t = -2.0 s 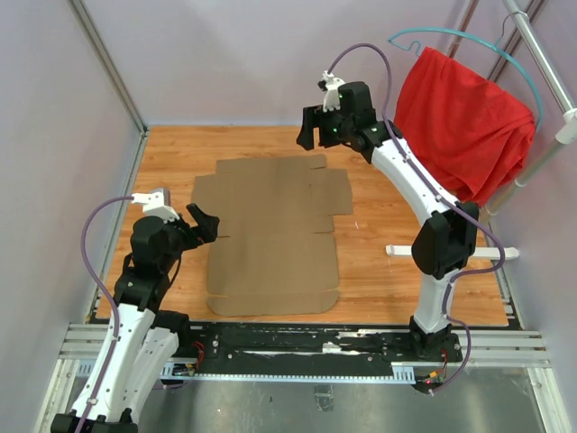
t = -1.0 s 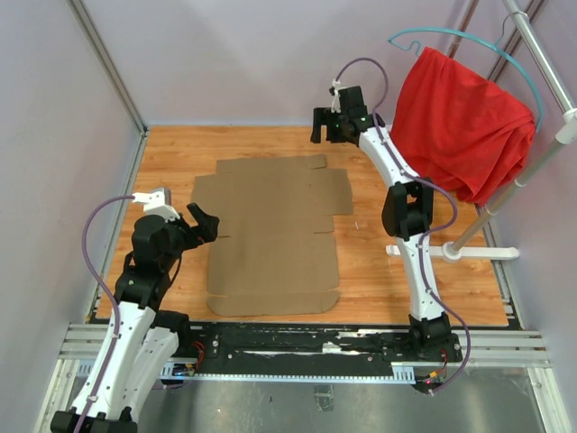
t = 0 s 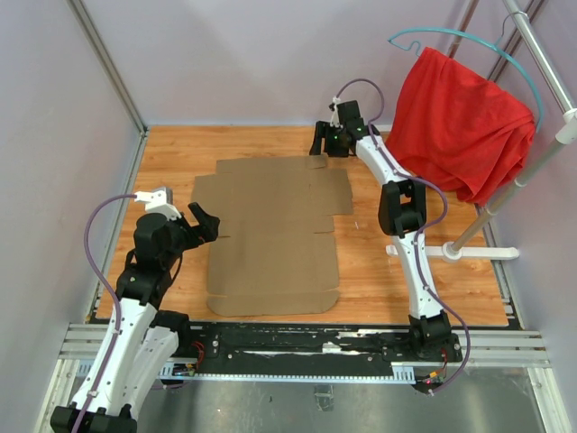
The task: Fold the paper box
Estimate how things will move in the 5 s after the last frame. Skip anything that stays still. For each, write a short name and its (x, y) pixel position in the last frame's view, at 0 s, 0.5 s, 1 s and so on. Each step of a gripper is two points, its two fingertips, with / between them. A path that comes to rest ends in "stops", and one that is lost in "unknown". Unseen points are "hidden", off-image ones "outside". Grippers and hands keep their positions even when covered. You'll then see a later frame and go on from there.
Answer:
brown cardboard box blank: (272, 235) (272, 235) (272, 235) (270, 236) (269, 237) (269, 237) (269, 237) (269, 238) (277, 242) (292, 242) (293, 244)
robot's left gripper: (190, 226)/(217, 218) (190, 226)/(217, 218) (190, 226)/(217, 218) (190, 226)/(217, 218) (190, 226)/(217, 218) (190, 226)/(217, 218) (191, 227)/(218, 219) (191, 227)/(217, 219) (190, 224)/(216, 217) (194, 203)/(219, 193) (199, 171)/(223, 159)
robot's right gripper: (312, 154)/(329, 156) (312, 157)/(327, 159) (311, 159)/(324, 161) (313, 161)/(319, 162) (307, 161)/(314, 161) (303, 158)/(309, 157) (305, 155)/(308, 155) (304, 158)/(307, 158) (310, 162)/(310, 161) (320, 153)/(321, 153) (320, 155)/(321, 154)

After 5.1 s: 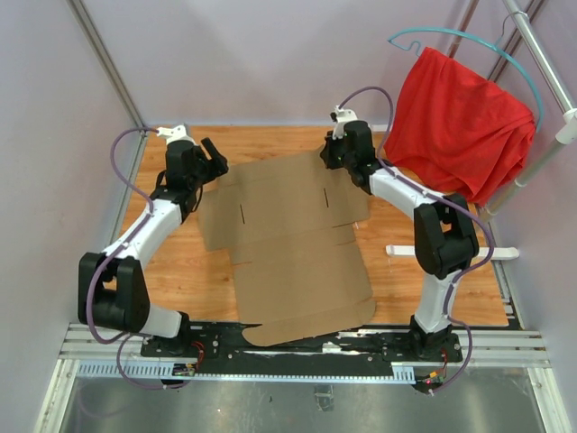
brown cardboard box blank: (293, 244) (295, 250) (298, 254) (299, 255) (299, 256) (299, 259) (299, 262) stops
robot's left gripper: (204, 168)/(224, 159) (205, 177)/(224, 169) (216, 181)/(229, 177) (224, 181)/(236, 177) (241, 179)/(252, 176) (246, 190)/(255, 187) (246, 185)/(255, 182) (234, 187)/(244, 183) (229, 192)/(239, 188) (225, 191)/(236, 185) (222, 193)/(232, 187)
robot's right gripper: (321, 154)/(322, 154) (328, 160)/(329, 160) (329, 164)/(330, 164) (329, 164)/(330, 164) (328, 165)/(329, 165) (319, 169)/(320, 169) (312, 176)/(318, 174) (308, 179)/(318, 177) (292, 187)/(302, 184) (299, 185)/(310, 181) (339, 181)/(351, 180)

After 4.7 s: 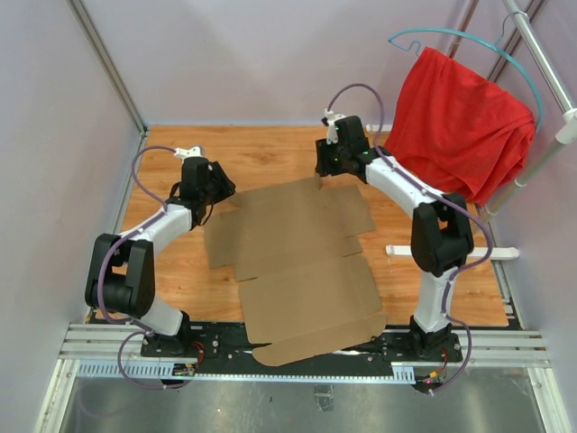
robot's left gripper: (221, 190)/(233, 184) (232, 189)/(240, 184) (243, 184)/(249, 180) (224, 184)/(224, 184) (226, 199)/(226, 199) (243, 184)/(243, 184) (254, 189)/(254, 189) (255, 180)/(256, 180) (241, 202)/(252, 196) (232, 236)/(243, 231) (233, 251)/(243, 246)
robot's right gripper: (318, 170)/(329, 168) (344, 197)/(356, 196) (348, 208)/(359, 207) (354, 218)/(355, 218) (349, 227)/(350, 227) (348, 230)/(348, 230) (347, 231)/(348, 231) (340, 228)/(340, 228) (336, 232)/(359, 233) (338, 245)/(363, 245) (334, 246)/(357, 246)

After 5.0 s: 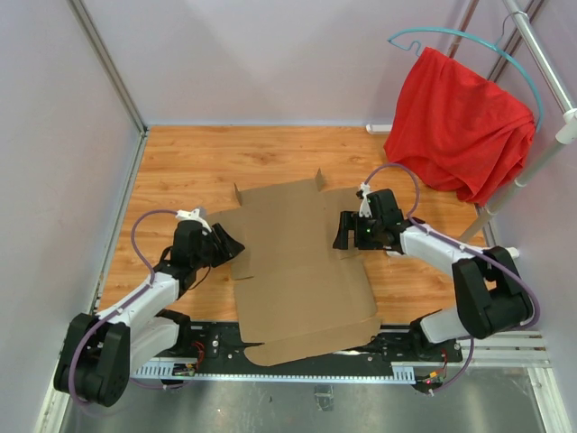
brown cardboard box blank: (296, 264) (283, 267) (283, 261) (285, 256) (289, 254) (291, 253) (291, 253) (293, 253) stops
robot's left gripper: (233, 251)/(243, 246) (234, 254)/(244, 249) (236, 256)/(244, 251) (258, 233)/(265, 229) (240, 226)/(251, 222) (222, 248)/(236, 242) (215, 240)/(232, 231) (229, 239)/(242, 232) (232, 233)/(243, 227) (224, 242)/(236, 235) (229, 245)/(241, 239)
robot's right gripper: (334, 246)/(357, 246) (323, 250)/(345, 248) (301, 248)/(321, 242) (294, 253)/(314, 248) (292, 250)/(311, 245) (304, 233)/(325, 225) (326, 247)/(351, 242) (322, 248)/(345, 245) (318, 248)/(341, 244) stops

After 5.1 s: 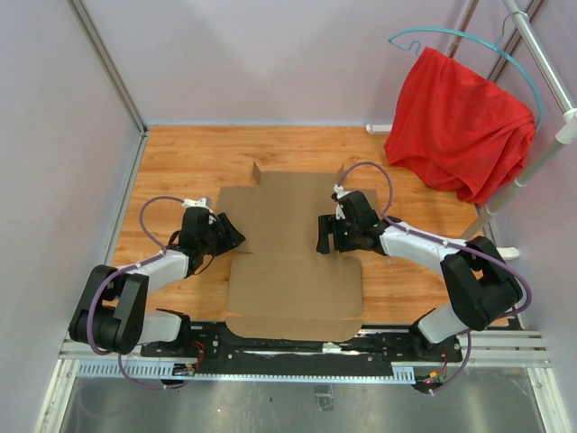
brown cardboard box blank: (297, 254) (311, 255) (314, 254) (311, 253) (309, 252) (310, 253) (311, 253) (311, 253) (309, 252) stops
robot's left gripper: (232, 243)/(244, 238) (246, 247)/(258, 242) (261, 247)/(272, 243) (276, 241)/(287, 238) (276, 243)/(288, 240) (262, 225)/(276, 222) (253, 231)/(268, 227) (263, 236)/(275, 232) (271, 241)/(283, 237) (273, 238)/(287, 234) (240, 194)/(258, 188)
robot's right gripper: (318, 248)/(340, 245) (318, 249)/(341, 245) (315, 247)/(337, 244) (308, 241)/(329, 238) (307, 240)/(328, 237) (320, 243)/(342, 240) (335, 234)/(359, 232) (334, 241)/(357, 239) (325, 244)/(346, 242) (324, 242)/(344, 240) (335, 192)/(359, 191)

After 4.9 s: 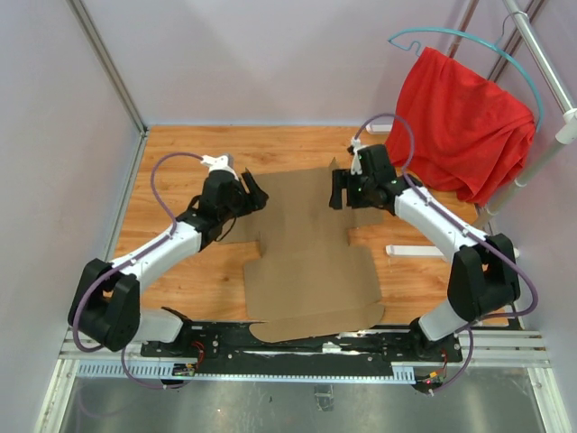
brown cardboard box blank: (306, 251) (306, 251) (306, 251) (306, 251) (306, 251) (308, 255) (310, 255) (314, 257) (306, 252) (299, 247) (293, 261)
robot's left gripper: (248, 201)/(266, 195) (241, 180)/(258, 175) (238, 170)/(253, 165) (252, 168)/(264, 163) (263, 172)/(273, 168) (259, 174)/(269, 169) (244, 162)/(257, 157) (220, 175)/(236, 169) (216, 173)/(233, 170) (229, 151)/(246, 151) (250, 151)/(266, 156)
robot's right gripper: (332, 204)/(355, 202) (336, 176)/(357, 174) (328, 163)/(347, 160) (326, 167)/(345, 165) (326, 169)/(344, 167) (327, 171)/(339, 170) (333, 171)/(334, 171) (342, 166)/(342, 166) (342, 171)/(343, 171) (337, 164)/(337, 164) (333, 179)/(334, 179)

